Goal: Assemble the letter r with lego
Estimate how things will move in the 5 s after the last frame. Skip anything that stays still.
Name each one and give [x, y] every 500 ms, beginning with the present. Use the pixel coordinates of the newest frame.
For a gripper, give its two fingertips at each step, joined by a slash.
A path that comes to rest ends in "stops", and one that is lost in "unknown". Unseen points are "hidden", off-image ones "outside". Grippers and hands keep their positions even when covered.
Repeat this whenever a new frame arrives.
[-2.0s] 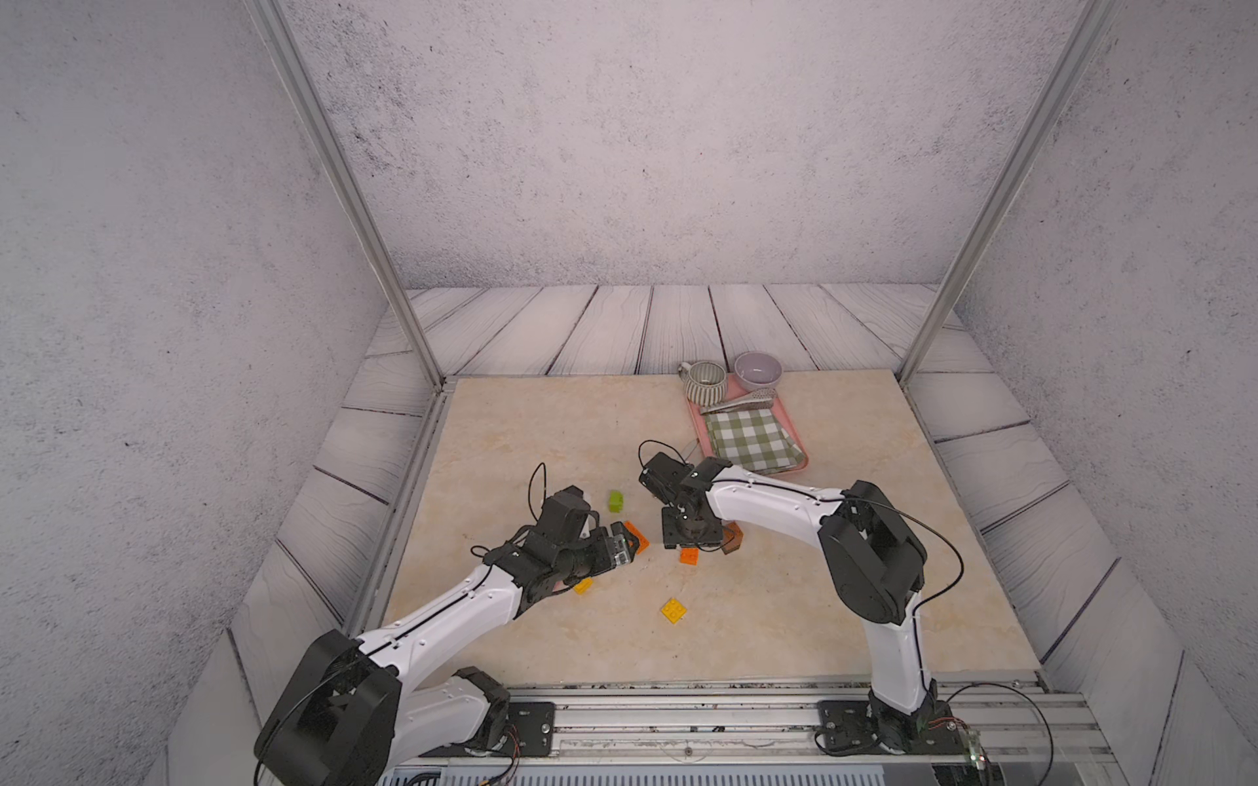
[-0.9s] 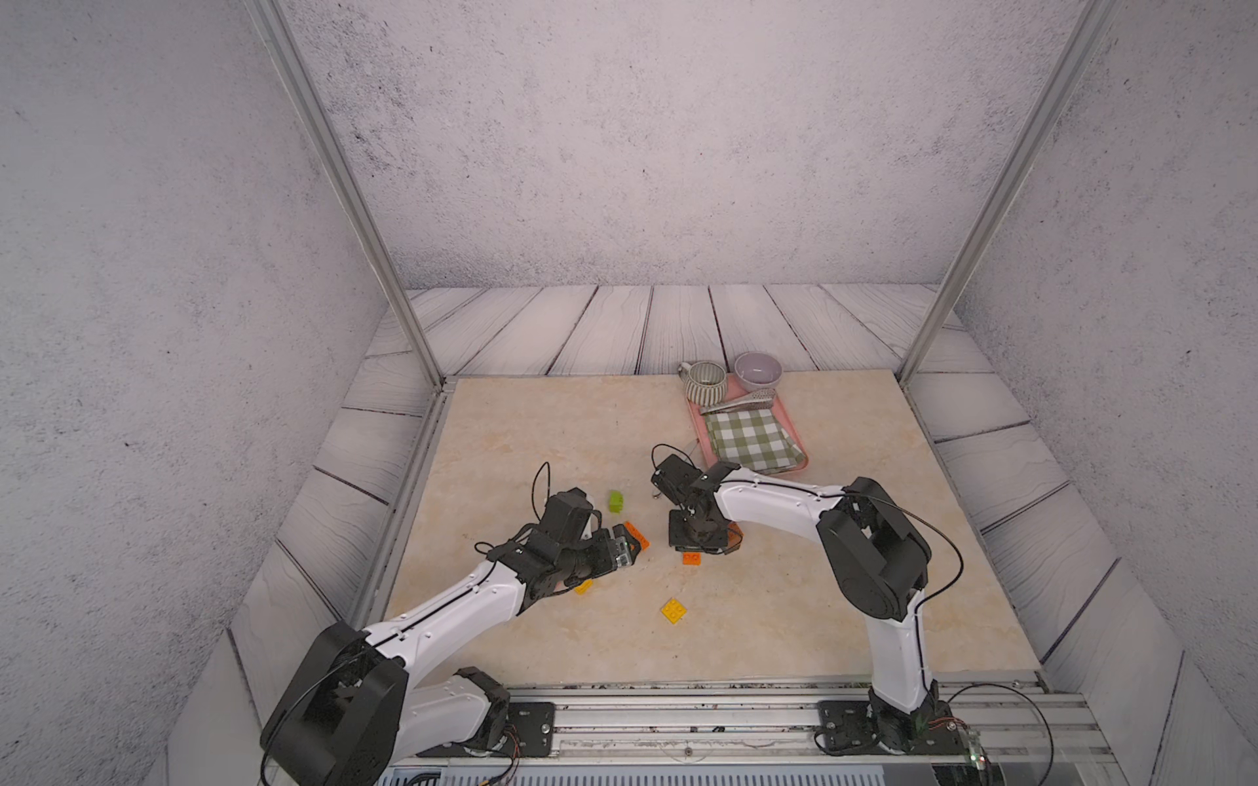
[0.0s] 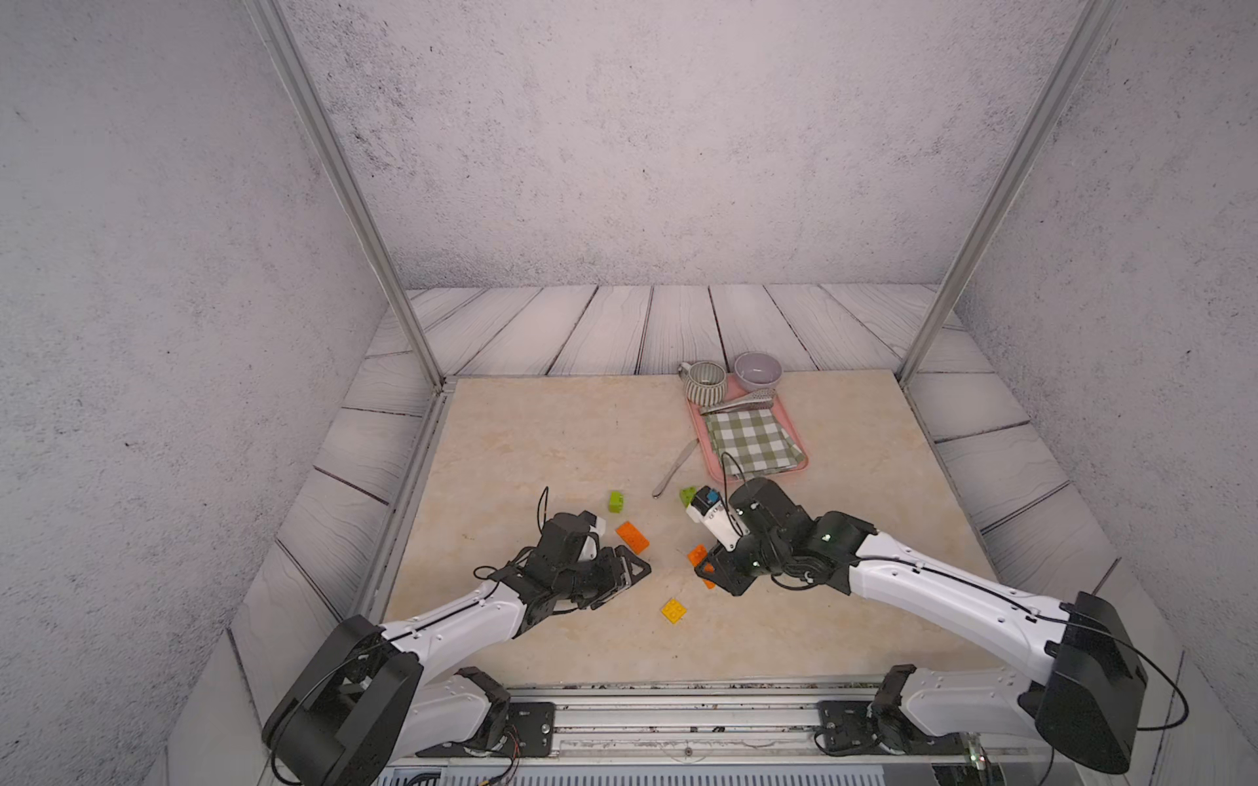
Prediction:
orange lego brick: [704, 566] hidden hidden hidden hidden hidden [694, 635] [694, 635] [694, 635] [689, 603] [715, 546]
yellow lego brick: [674, 611] [674, 611] [674, 611] [674, 611] hidden hidden hidden hidden hidden [674, 560] hidden
robot's left gripper: [627, 584]/[650, 569] [634, 597]/[649, 585] [640, 597]/[652, 589] [642, 597]/[653, 589] [642, 597]/[652, 589] [638, 598]/[648, 590] [638, 599]/[648, 591] [637, 599]/[647, 591] [631, 600]/[640, 594] [610, 586]/[623, 578] [659, 550]/[673, 545]
robot's right gripper: [697, 572]/[708, 561] [696, 621]/[707, 608] [685, 627]/[696, 614] [682, 629]/[694, 616] [683, 629]/[694, 616] [683, 630]/[694, 616] [682, 633]/[692, 618] [681, 633]/[692, 619] [682, 636]/[694, 623] [682, 633]/[693, 619] [730, 519]/[744, 511]

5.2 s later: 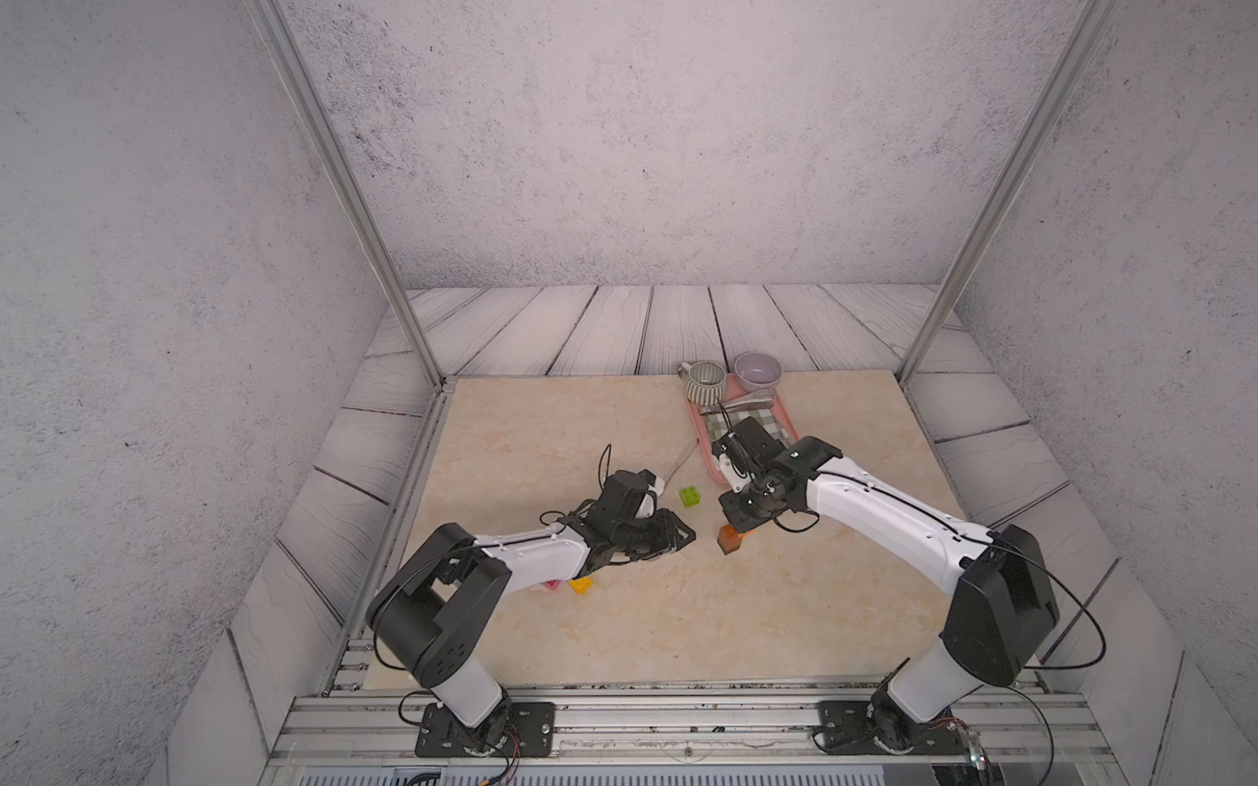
robot's left gripper: [684, 540]/[695, 535] [705, 547]/[714, 542] stops

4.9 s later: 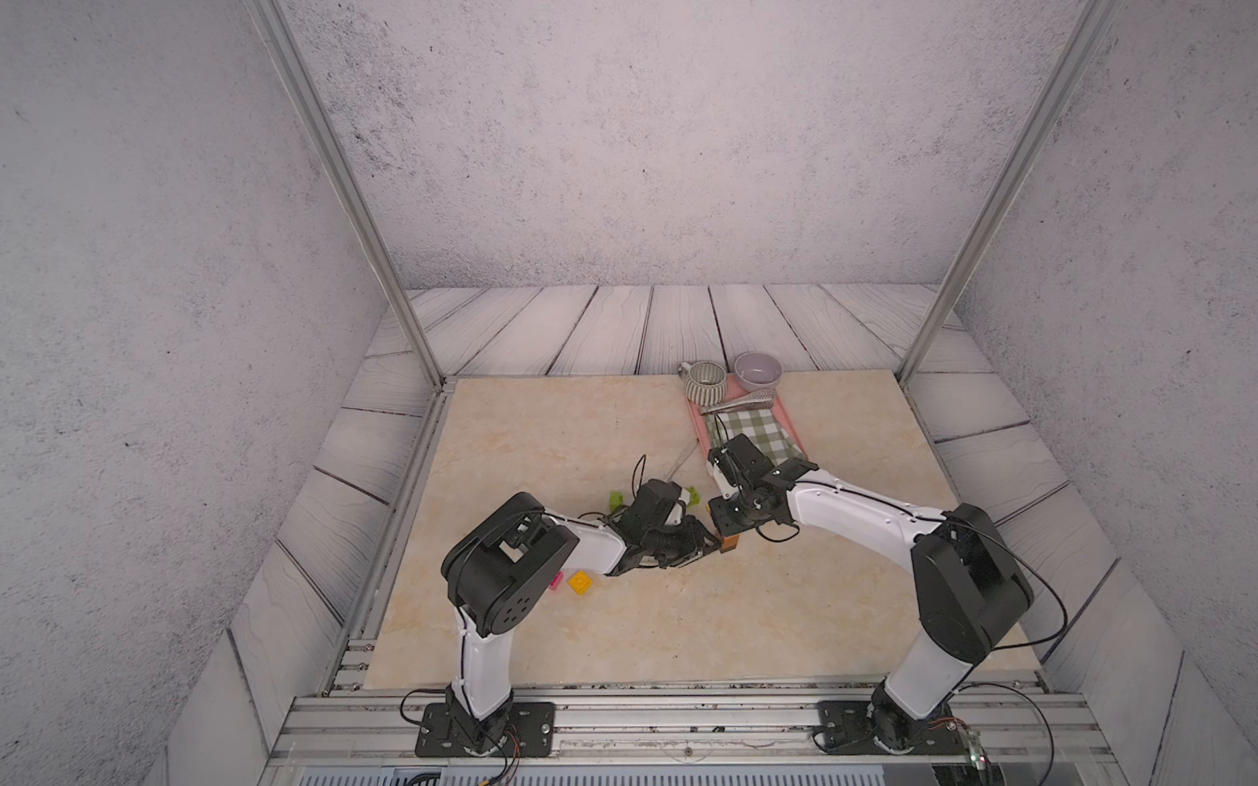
orange lego brick: [727, 534] [717, 536] [741, 530] [765, 523] [781, 523] [783, 528] [773, 532] [769, 538] [768, 536] [775, 533] [782, 534]
yellow lego brick: hidden [706, 519] [733, 512] [761, 505] hidden hidden hidden hidden [771, 521] [788, 524] [799, 540]
brown and black lego piece: [727, 540] [712, 550] [735, 544] [759, 539] [787, 538] [795, 542] [790, 541] [788, 542] [788, 543] [786, 549] [778, 554]
robot's left gripper: [711, 550]/[721, 545] [677, 527]/[695, 523] [660, 549]/[680, 547] [657, 543]/[678, 542] [634, 534]/[655, 532] [620, 543]/[641, 540] [620, 544]/[640, 541] [615, 548]/[638, 547] [649, 570]/[671, 575] [644, 568]/[667, 572] [634, 565]/[657, 569]
robot's right gripper: [715, 526]/[730, 521] [709, 530]/[722, 527] [730, 513]/[740, 517] [756, 517]/[770, 519] [777, 517]/[794, 513] [774, 526]/[789, 519] [762, 529]/[781, 521] [757, 530]/[777, 528] [797, 525]/[808, 528] [802, 543]/[812, 546] [796, 543]/[812, 547]

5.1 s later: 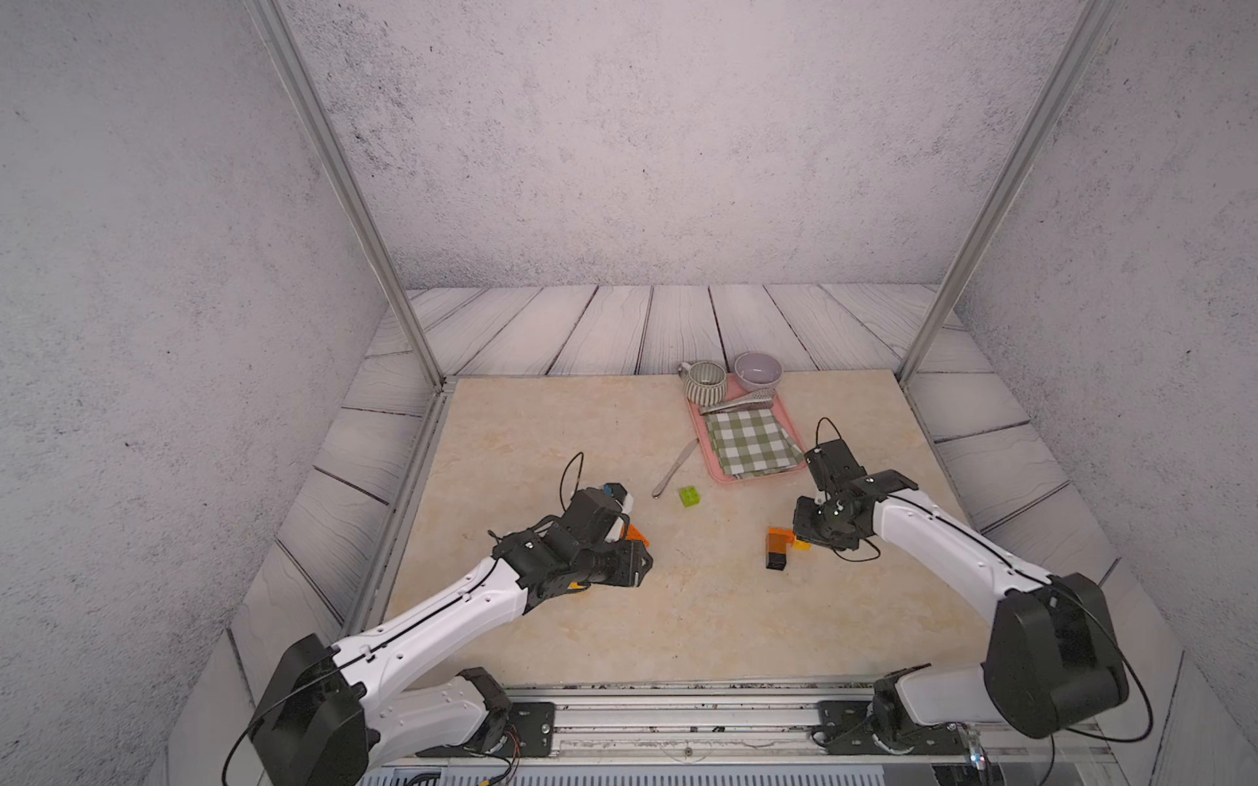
lime green lego brick: hidden [615, 501] hidden hidden hidden hidden hidden hidden [749, 613] stops
robot's left gripper: [626, 561]/[650, 563] [572, 543]/[594, 534] [538, 560]/[557, 545] [543, 574]/[562, 557] [546, 574]/[564, 558] [547, 573]/[564, 558] [542, 539]/[561, 527] [573, 513]/[598, 508] stops
robot's right gripper: [797, 533]/[815, 537] [683, 519]/[708, 512] [608, 531]/[631, 517] [606, 517]/[629, 495] [610, 516]/[623, 496] [609, 513]/[617, 500] [641, 511]/[652, 500] [744, 604]/[757, 591] [745, 621]/[758, 607] [744, 621]/[756, 608] [734, 620]/[750, 604]

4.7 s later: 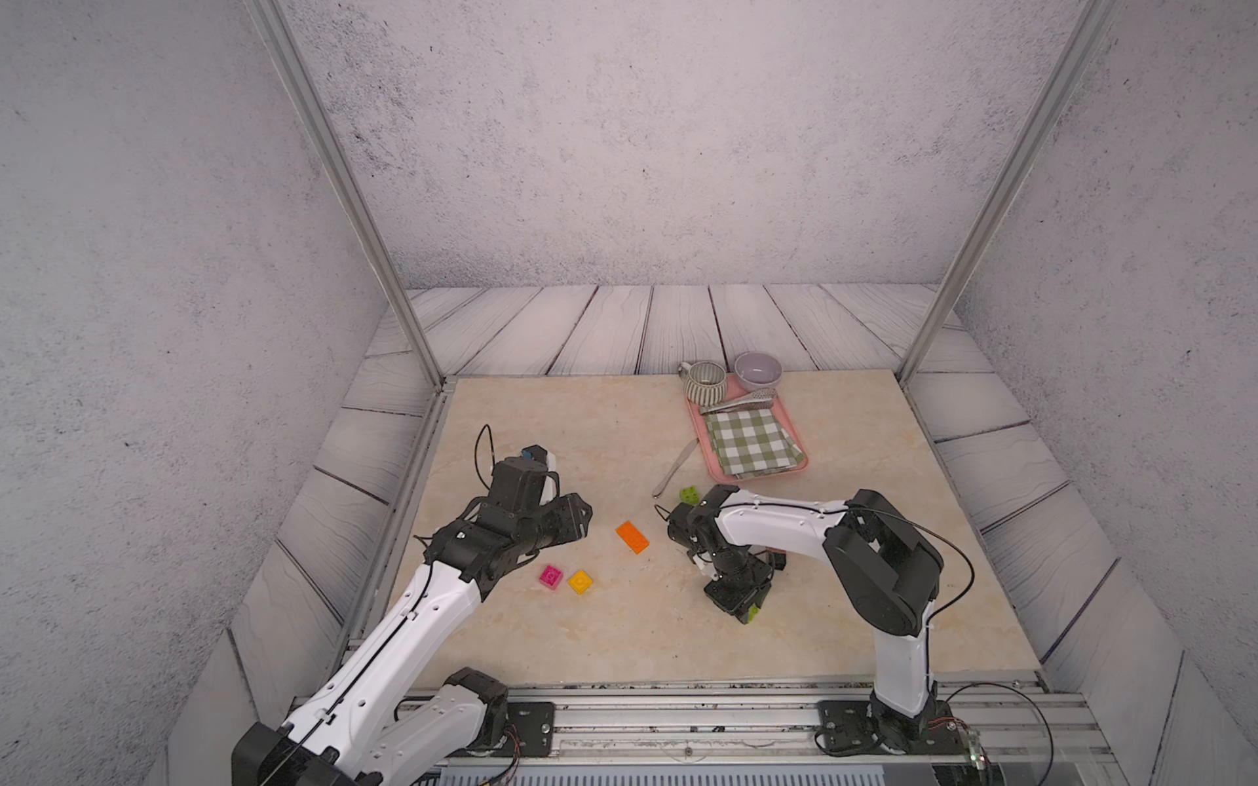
pink lego brick: [550, 578] [550, 578] [550, 578] hidden hidden hidden hidden [694, 451] [692, 440] [689, 438] [694, 489]
yellow lego brick: [580, 582] [580, 582] [580, 582] [580, 582] [582, 583] [600, 589] stops
robot's left gripper: [566, 517]/[591, 511] [564, 518]/[589, 512] [523, 541]/[551, 530] [486, 551]/[503, 528] [483, 554]/[499, 531] [478, 537]/[501, 513] [606, 480]/[639, 489] [654, 426]/[676, 465] [678, 421]/[694, 460] [690, 420]/[698, 442] [690, 457]/[701, 474]
robot's right gripper: [743, 620]/[756, 607] [732, 621]/[750, 603] [648, 561]/[671, 541] [541, 586]/[561, 558] [543, 586]/[557, 567] [576, 569]/[588, 557] [689, 471]/[702, 473] [684, 437]/[690, 445] [685, 426]/[688, 435] [682, 431]/[684, 439] [705, 435]/[738, 453]

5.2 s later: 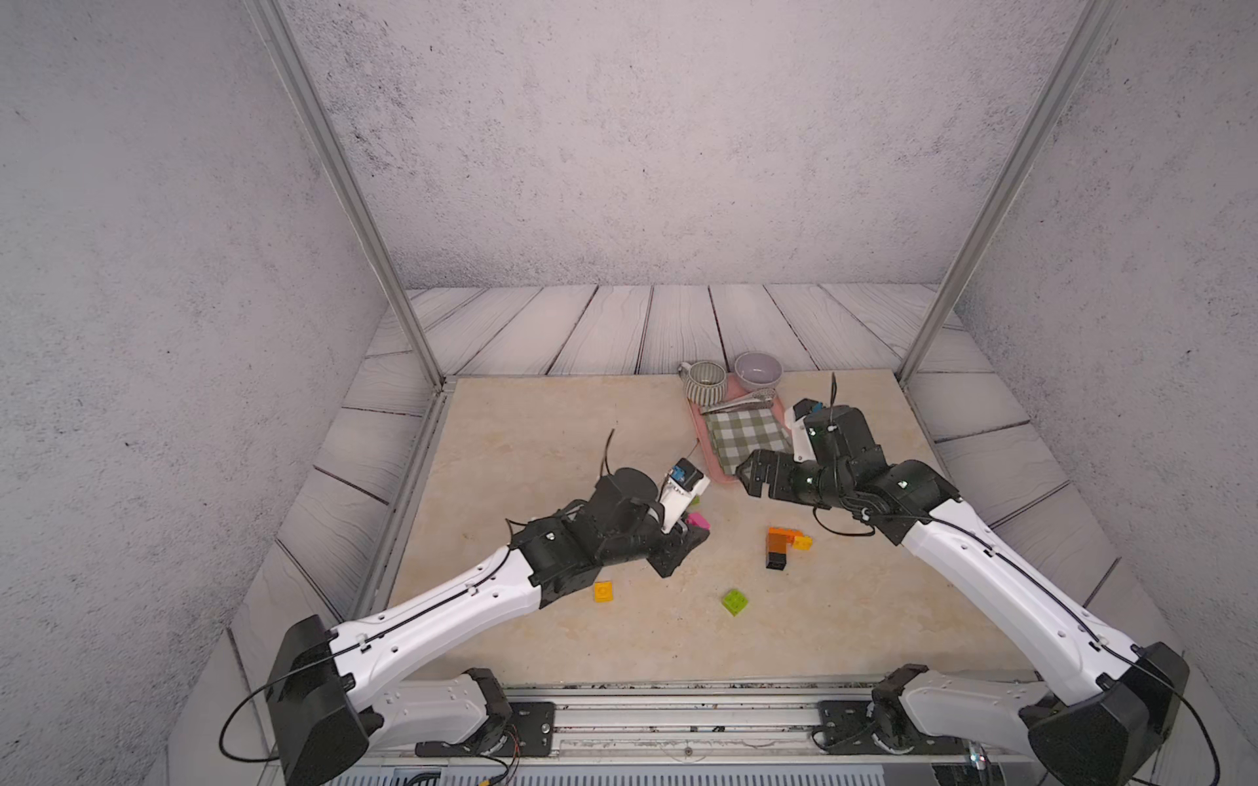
lime green lego brick: [735, 601] [735, 601] [735, 601] [735, 601] [735, 601] hidden hidden hidden [690, 494] stops
pink lego brick: [698, 523] hidden hidden [658, 613] stops
robot's left gripper: [690, 520]/[704, 533] [654, 603]/[671, 611] [647, 604]/[675, 617] [636, 569]/[679, 578] [636, 568]/[674, 570] [635, 571]/[671, 571] [612, 524]/[639, 514] [627, 499]/[651, 488] stops
robot's right gripper: [737, 472]/[785, 480] [771, 498]/[824, 502] [772, 510]/[823, 513] [733, 562]/[769, 550] [724, 609]/[748, 592] [728, 606]/[741, 596] [711, 528]/[727, 523] [685, 494]/[700, 491] stops

